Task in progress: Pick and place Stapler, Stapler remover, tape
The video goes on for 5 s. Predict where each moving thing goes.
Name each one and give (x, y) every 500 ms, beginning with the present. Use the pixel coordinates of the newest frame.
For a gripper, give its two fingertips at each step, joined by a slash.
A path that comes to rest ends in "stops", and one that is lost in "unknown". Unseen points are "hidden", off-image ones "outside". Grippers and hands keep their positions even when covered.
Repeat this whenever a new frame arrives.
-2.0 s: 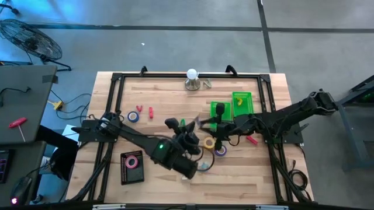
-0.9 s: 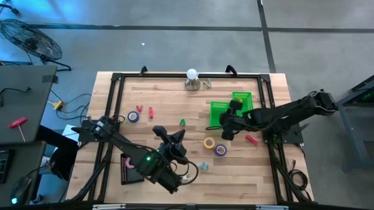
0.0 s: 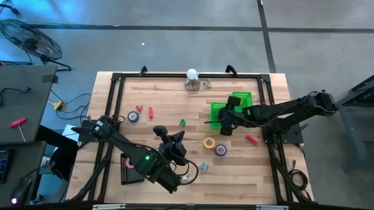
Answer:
purple tape roll: (220, 150) (220, 150) (220, 150) hidden hidden (212, 153) (207, 151) (206, 144) (208, 141) (213, 146) (217, 147)
robot's left gripper: (184, 130)/(184, 131) (181, 139)/(181, 139) (179, 143)/(179, 143) (180, 144)/(180, 144) (182, 146)/(182, 146) (185, 140)/(185, 140) (186, 141)/(187, 142) (188, 137)/(191, 144) (194, 136)/(198, 143) (206, 141)/(209, 150) (214, 146)/(216, 155)
robot's right gripper: (218, 117)/(220, 110) (215, 144)/(212, 137) (222, 156)/(219, 148) (221, 156)/(219, 149) (218, 155)/(218, 153) (212, 160)/(211, 158) (207, 157)/(206, 156) (206, 150)/(206, 149) (207, 143)/(207, 142) (211, 148)/(210, 147) (215, 150)/(215, 150)

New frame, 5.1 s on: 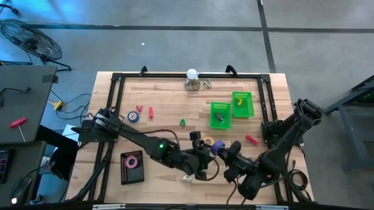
purple tape roll: (217, 148) (219, 150) (220, 150) (220, 149) (220, 148) (210, 140) (178, 128) (153, 145) hidden hidden (141, 161)
robot's left gripper: (215, 147)/(216, 157) (217, 152)/(217, 162) (220, 148)/(220, 158) (220, 148)/(220, 155) (220, 146)/(220, 150) (216, 138)/(217, 142) (183, 129)/(184, 133) (154, 150)/(157, 153) (128, 163)/(131, 165) (129, 161)/(138, 168) (134, 146)/(144, 154)
robot's right gripper: (216, 150)/(216, 149) (216, 150)/(216, 149) (216, 149)/(216, 149) (216, 149)/(216, 148) (216, 151)/(216, 147) (221, 151)/(223, 147) (223, 148)/(225, 144) (219, 139)/(222, 134) (216, 135)/(218, 129) (216, 135)/(218, 130) (215, 131)/(217, 126)

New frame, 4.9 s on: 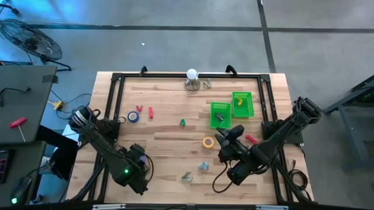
small pink stapler: (151, 113) hidden (151, 113) (151, 113) (151, 113) (151, 113) (151, 113) hidden hidden hidden (185, 141)
robot's left gripper: (129, 151)/(139, 159) (143, 124)/(154, 129) (141, 97)/(151, 101) (144, 103)/(154, 106) (147, 112)/(157, 115) (146, 115)/(155, 117) (149, 115)/(156, 117) (153, 116)/(155, 117) (169, 119)/(170, 120) (182, 137)/(182, 140) (182, 143)/(181, 146)
robot's right gripper: (215, 133)/(217, 127) (214, 130)/(216, 124) (215, 130)/(216, 124) (218, 129)/(219, 123) (218, 129)/(219, 124) (218, 129)/(219, 124) (218, 130)/(219, 124) (218, 132)/(219, 126) (216, 137)/(216, 132) (204, 151)/(201, 146) (196, 147)/(193, 142)

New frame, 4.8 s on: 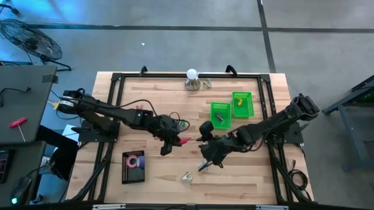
small pink stapler: (185, 141) (184, 141) (184, 142) (184, 141) (193, 128) (219, 108) hidden hidden hidden hidden (241, 109)
robot's left gripper: (182, 142)/(182, 145) (182, 143)/(182, 146) (182, 143)/(182, 146) (182, 143)/(182, 146) (183, 138)/(183, 145) (183, 138)/(182, 146) (182, 136)/(183, 144) (181, 139)/(182, 147) (181, 144)/(182, 152) (181, 146)/(182, 155) (181, 148)/(181, 156)
robot's right gripper: (199, 146)/(197, 141) (194, 148)/(191, 143) (189, 144)/(187, 139) (188, 141)/(187, 139) (191, 130)/(191, 130) (221, 107)/(221, 107) (239, 100)/(239, 100) (250, 96)/(250, 96) (245, 99)/(245, 99) (243, 100)/(245, 98) (217, 92)/(219, 88)

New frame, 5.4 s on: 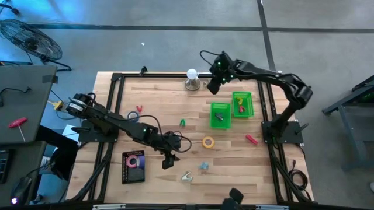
robot's left gripper: (180, 151)/(180, 159) (178, 149)/(179, 157) (178, 148)/(179, 156) (178, 148)/(179, 156) (178, 147)/(179, 156) (178, 147)/(179, 156) (178, 147)/(178, 156) (177, 148)/(178, 157) (176, 154)/(176, 163) (174, 159)/(174, 168) (175, 156)/(175, 165)
robot's right gripper: (209, 84)/(212, 81) (206, 84)/(211, 79) (205, 86)/(210, 81) (207, 89)/(212, 84) (206, 89)/(211, 84) (209, 87)/(210, 85) (215, 87)/(217, 85) (222, 95)/(223, 93) (220, 114)/(221, 112) (219, 120)/(223, 112) (240, 128)/(244, 119)

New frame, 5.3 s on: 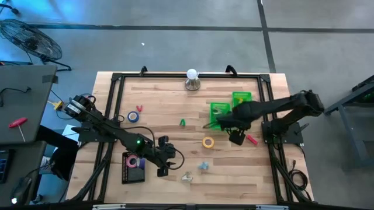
pink stapler: (251, 139) (251, 139) (252, 141) (251, 139) hidden hidden (245, 107) hidden hidden (240, 107) (240, 107)
robot's left gripper: (176, 154)/(176, 163) (176, 154)/(176, 163) (176, 154)/(176, 163) (177, 153)/(177, 162) (176, 154)/(176, 163) (177, 154)/(178, 163) (179, 147)/(181, 156) (179, 144)/(181, 153) (179, 142)/(182, 151) (179, 128)/(183, 136) (163, 118)/(166, 125)
robot's right gripper: (241, 132)/(245, 122) (249, 138)/(254, 129) (249, 144)/(254, 138) (249, 138)/(250, 137) (248, 129)/(249, 127) (241, 102)/(242, 101) (241, 110)/(245, 105) (240, 107)/(244, 101) (242, 104)/(246, 98) (233, 111)/(237, 104) (232, 126)/(234, 117)

